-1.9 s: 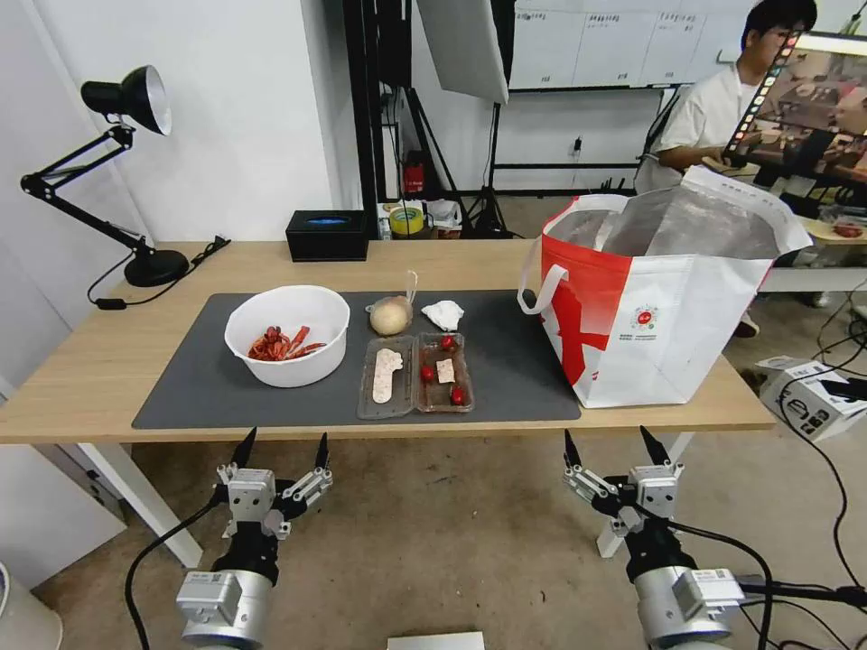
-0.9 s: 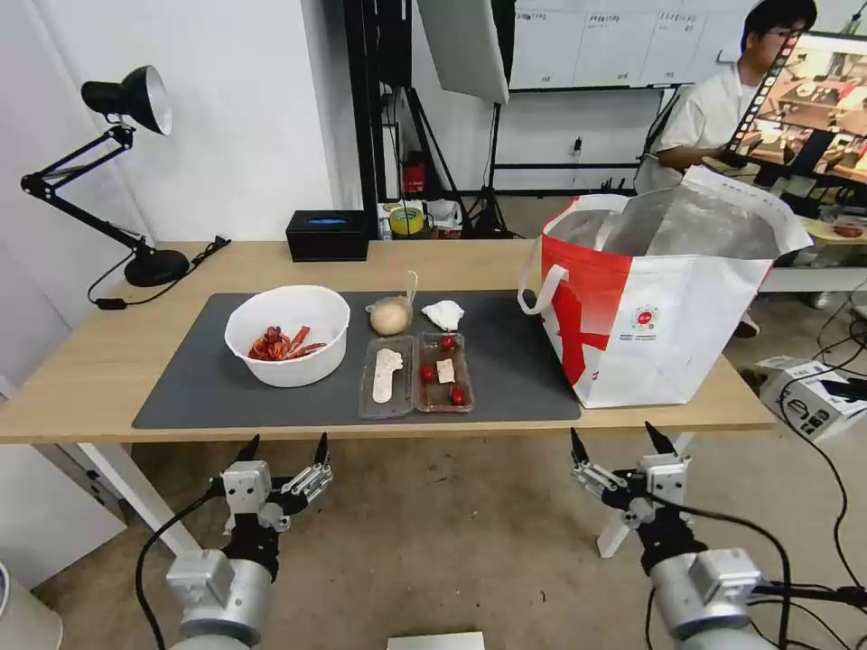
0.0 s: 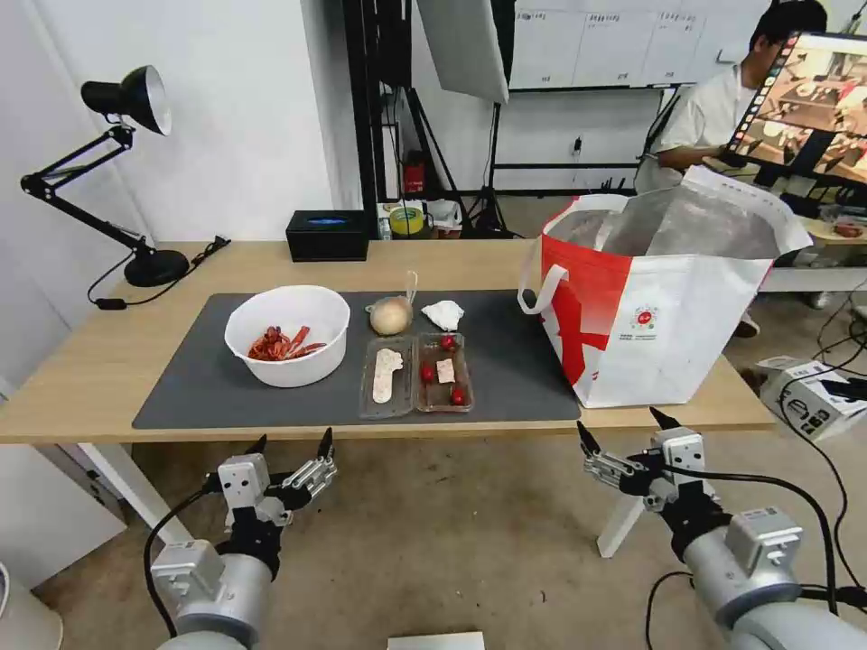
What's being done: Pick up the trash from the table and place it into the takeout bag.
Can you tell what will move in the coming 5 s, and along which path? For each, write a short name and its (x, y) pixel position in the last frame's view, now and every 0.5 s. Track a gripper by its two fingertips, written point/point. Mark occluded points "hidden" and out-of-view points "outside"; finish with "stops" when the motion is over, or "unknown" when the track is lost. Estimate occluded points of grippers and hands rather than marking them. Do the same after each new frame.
clear plastic clamshell food container: (416, 375) (416, 375) (416, 375) (416, 375) (416, 375) (416, 375) (416, 375) (417, 374) (419, 370) (428, 366) (439, 368)
robot's left gripper: (263, 444)/(331, 435) (289, 436)/(340, 406) (360, 444)/(390, 401) (379, 434)/(410, 394) (383, 426)/(415, 389) (389, 427)/(422, 390) (390, 425)/(423, 389) (390, 420)/(423, 383) (387, 399)/(416, 361) (386, 377)/(413, 338) (415, 373)/(444, 336)
robot's right gripper: (653, 412)/(580, 426) (651, 415)/(578, 428) (654, 416)/(580, 431) (658, 420)/(584, 432) (660, 424)/(586, 435) (660, 426)/(587, 437) (660, 428)/(587, 438) (660, 431)/(588, 440) (658, 432)/(586, 441) (657, 431)/(584, 440) (664, 433)/(591, 441)

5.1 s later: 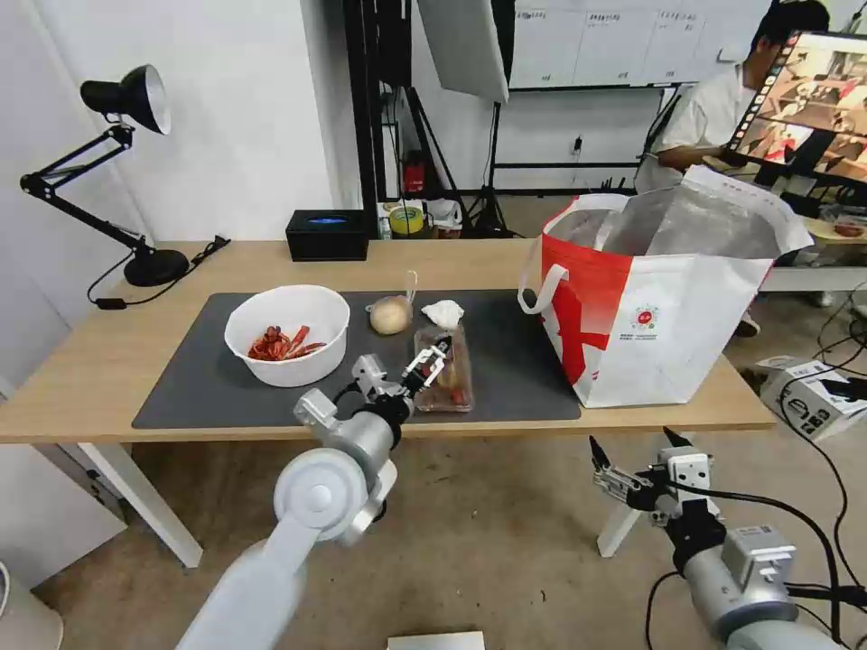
robot's left gripper: (421, 375)/(451, 338) (426, 359)/(465, 332) (435, 348)/(465, 363) (448, 378)/(450, 379) (445, 386)/(445, 387) (443, 388)/(444, 388) (438, 382)/(438, 382) (433, 377)/(433, 377) stops
robot's right gripper: (667, 433)/(593, 441) (673, 434)/(597, 441) (661, 422)/(590, 426) (617, 396)/(565, 387) (580, 364)/(540, 351) (539, 363)/(503, 345) (499, 358)/(463, 339) (481, 357)/(444, 338) (462, 365)/(425, 345) (454, 366)/(416, 347) (449, 366)/(421, 353)

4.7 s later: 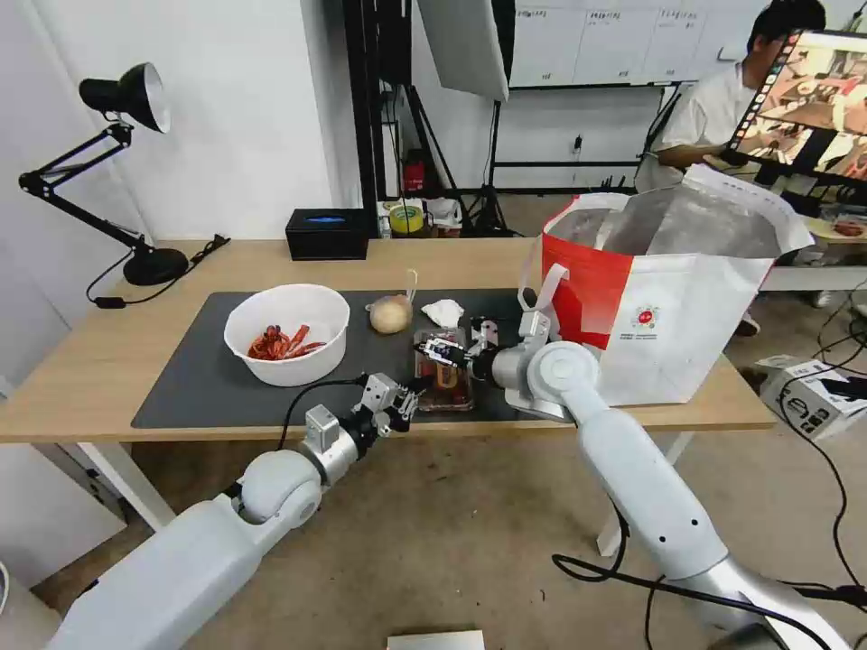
clear plastic clamshell food container: (443, 370) (432, 370) (426, 369) (449, 355) (513, 289) (620, 210) (682, 181) (669, 213) (650, 233) hidden hidden
robot's left gripper: (433, 377)/(433, 377) (432, 375)/(432, 375) (402, 366)/(402, 366) (378, 375)/(378, 375) (344, 387)/(369, 398) (328, 403)/(379, 425) (336, 401)/(388, 424) (337, 401)/(388, 424) (343, 401)/(394, 424) (338, 394)/(389, 418) (331, 390)/(382, 412)
robot's right gripper: (453, 366)/(416, 348) (445, 364)/(426, 355) (437, 353)/(437, 353) (460, 332)/(460, 332) (538, 251)/(538, 251) (655, 192)/(655, 192) (745, 150)/(745, 150) (695, 201)/(695, 201) (694, 225)/(690, 220) (696, 236)/(676, 207) (683, 195)/(645, 163)

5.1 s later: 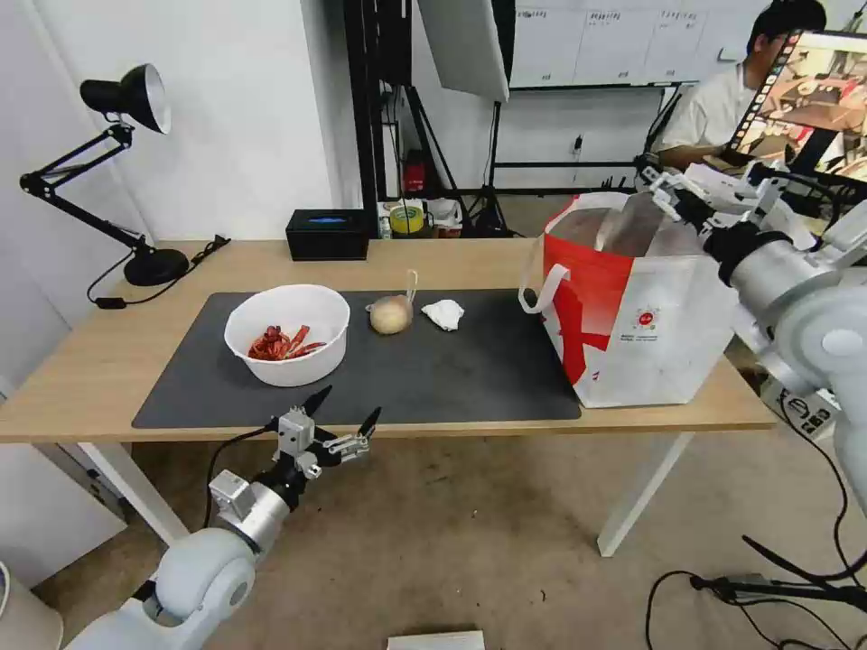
robot's left gripper: (328, 389)/(379, 410) (297, 385)/(349, 406) (263, 403)/(317, 422) (250, 430)/(304, 448) (249, 435)/(302, 452) (249, 435)/(302, 451) (246, 433)/(300, 448) (238, 436)/(294, 450) (230, 442)/(287, 453) stops
robot's right gripper: (673, 190)/(633, 162) (595, 262)/(542, 283) (586, 358)/(533, 384) (587, 424)/(536, 442) (574, 433)/(524, 450) (568, 435)/(518, 453) (532, 379)/(483, 401) (487, 330)/(439, 346) (468, 300)/(421, 308) (465, 299)/(421, 305) (459, 307)/(417, 314)

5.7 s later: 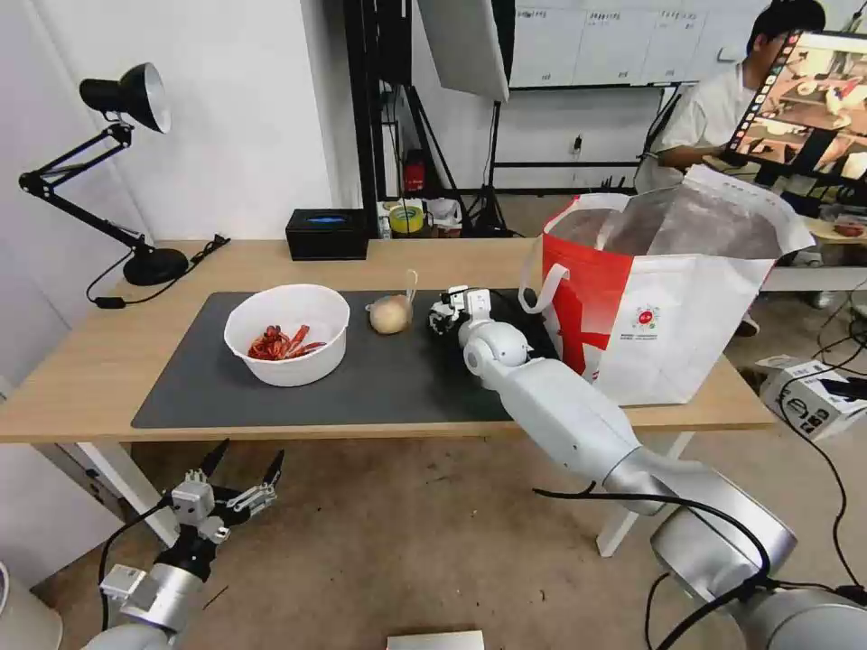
crumpled white tissue: (442, 313) (448, 300) (470, 269) (551, 206) (631, 164) hidden hidden hidden hidden hidden hidden
robot's left gripper: (226, 443)/(283, 454) (225, 444)/(283, 454) (218, 443)/(277, 454) (227, 441)/(285, 453) (243, 436)/(299, 449) (242, 436)/(299, 450) (240, 434)/(297, 448) (238, 434)/(296, 447) (241, 436)/(298, 449) (238, 440)/(296, 452) (235, 446)/(292, 458)
robot's right gripper: (456, 309)/(434, 313) (444, 310)/(443, 310) (453, 278)/(453, 278) (553, 183)/(552, 183) (644, 172)/(643, 172) (654, 186)/(635, 185) (657, 194)/(608, 192) (591, 241)/(536, 251) (583, 329)/(528, 344) (578, 405)/(525, 418) (563, 437)/(511, 447)

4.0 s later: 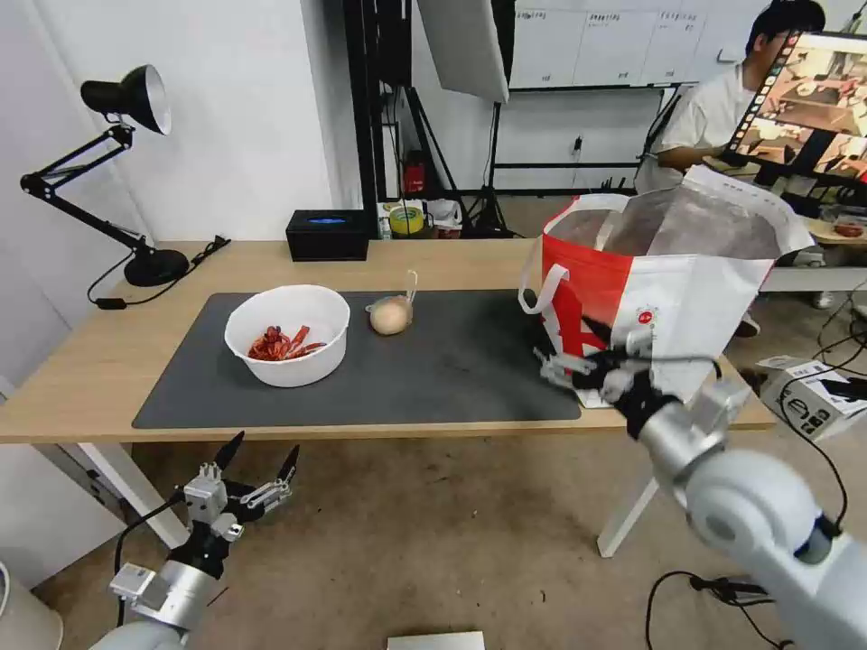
robot's left gripper: (241, 436)/(298, 449) (238, 440)/(296, 452) (235, 446)/(292, 458) (234, 447)/(291, 459) (229, 446)/(286, 458) (229, 448)/(287, 459) (228, 454)/(286, 465) (224, 454)/(283, 464) (220, 451)/(279, 461) stops
robot's right gripper: (583, 329)/(528, 344) (578, 405)/(525, 418) (563, 437)/(511, 447) (558, 436)/(506, 447) (533, 369)/(483, 383) (468, 299)/(422, 315) (430, 292)/(389, 304) (400, 294)/(361, 307) (396, 299)/(357, 313) (400, 307)/(361, 322) (391, 311)/(370, 320)

